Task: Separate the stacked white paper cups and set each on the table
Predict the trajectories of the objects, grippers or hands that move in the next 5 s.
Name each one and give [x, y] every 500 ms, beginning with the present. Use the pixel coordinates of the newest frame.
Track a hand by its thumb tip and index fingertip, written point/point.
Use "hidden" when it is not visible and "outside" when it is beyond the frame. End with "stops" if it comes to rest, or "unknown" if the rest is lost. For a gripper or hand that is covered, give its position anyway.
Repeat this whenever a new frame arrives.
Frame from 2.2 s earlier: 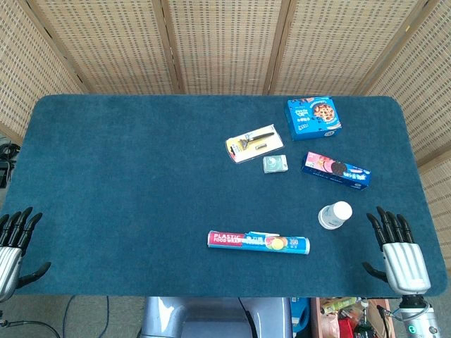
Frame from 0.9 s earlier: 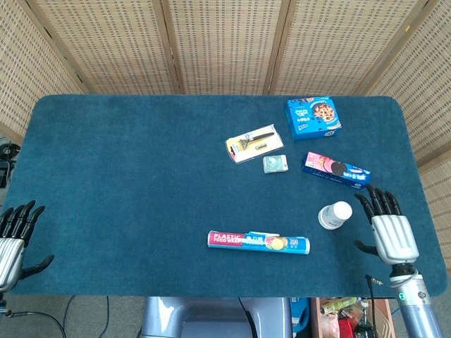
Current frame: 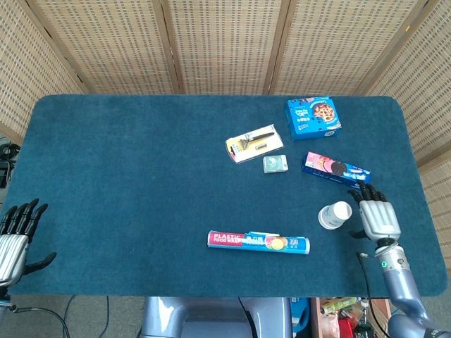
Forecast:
white paper cup stack: [335, 215] [335, 215] [334, 217] [328, 210] [305, 186] [276, 166] [255, 156] [247, 152] [244, 151] [237, 151] [223, 155]
white paper cup: [333, 215] [333, 215] [333, 217] [326, 211] [303, 187] [273, 167] [252, 157] [244, 153] [241, 153] [233, 153] [219, 157]
left robot hand: [56, 254]/[47, 204] [56, 252]/[48, 204] [55, 251]/[46, 203] [54, 250]/[44, 202] [54, 247]/[42, 199] [58, 238]/[45, 191] [75, 219]/[57, 172] [104, 193]/[81, 149] [133, 179]/[115, 140] [156, 175]/[146, 142] [175, 173]/[169, 146]
right robot hand: [350, 233]/[348, 191] [341, 231]/[339, 195] [336, 230]/[335, 201] [329, 222]/[329, 196] [306, 199]/[307, 172] [275, 178]/[278, 151] [253, 168]/[257, 141] [245, 164]/[248, 137] [242, 164]/[246, 136] [235, 164]/[239, 136] [220, 168]/[226, 140]

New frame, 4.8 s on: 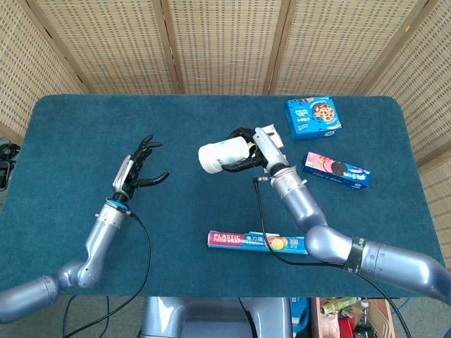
white paper cup stack: [224, 154] [222, 157] [223, 158] [225, 159] [227, 159] [229, 159] [229, 161] [230, 161] [231, 161] [236, 159] [248, 155]
white paper cup: [221, 156] [218, 159] [220, 159] [221, 159] [224, 160] [225, 161] [225, 162] [225, 163] [225, 163] [222, 163] [205, 165]
left robot hand: [168, 173]/[161, 144] [185, 174]/[180, 149] [192, 176]/[187, 159] [200, 177]/[195, 164] [209, 179]/[203, 167] [212, 177]/[206, 167] [213, 176]/[207, 165] [217, 176]/[210, 159] [216, 176]/[210, 159] [214, 177]/[207, 160] [202, 181]/[190, 165]
right robot hand: [221, 166]/[228, 139] [219, 170]/[225, 142] [221, 170]/[227, 142] [223, 171]/[228, 143] [224, 172]/[230, 143] [226, 172]/[231, 144] [226, 173]/[231, 145] [227, 174]/[231, 146] [228, 174]/[232, 146] [231, 172]/[236, 144] [242, 168]/[248, 140]

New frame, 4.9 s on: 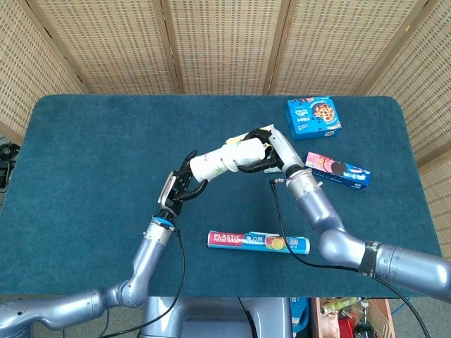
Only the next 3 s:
white paper cup stack: [243, 154] [268, 158] [292, 172] [305, 188] [300, 194] stops
white paper cup: [211, 165] [181, 167] [154, 172] [140, 185] [132, 186] [125, 204] [115, 216]
left robot hand: [206, 181]/[197, 163] [182, 183]/[166, 170] [156, 189]/[142, 174] [139, 202]/[132, 180] [130, 208]/[127, 177] [124, 214]/[123, 171] [101, 230]/[97, 178]
right robot hand: [237, 167]/[243, 139] [262, 170]/[269, 143] [287, 183]/[295, 157] [302, 200]/[311, 171] [308, 207]/[314, 172] [313, 212]/[318, 173] [330, 223]/[334, 179]

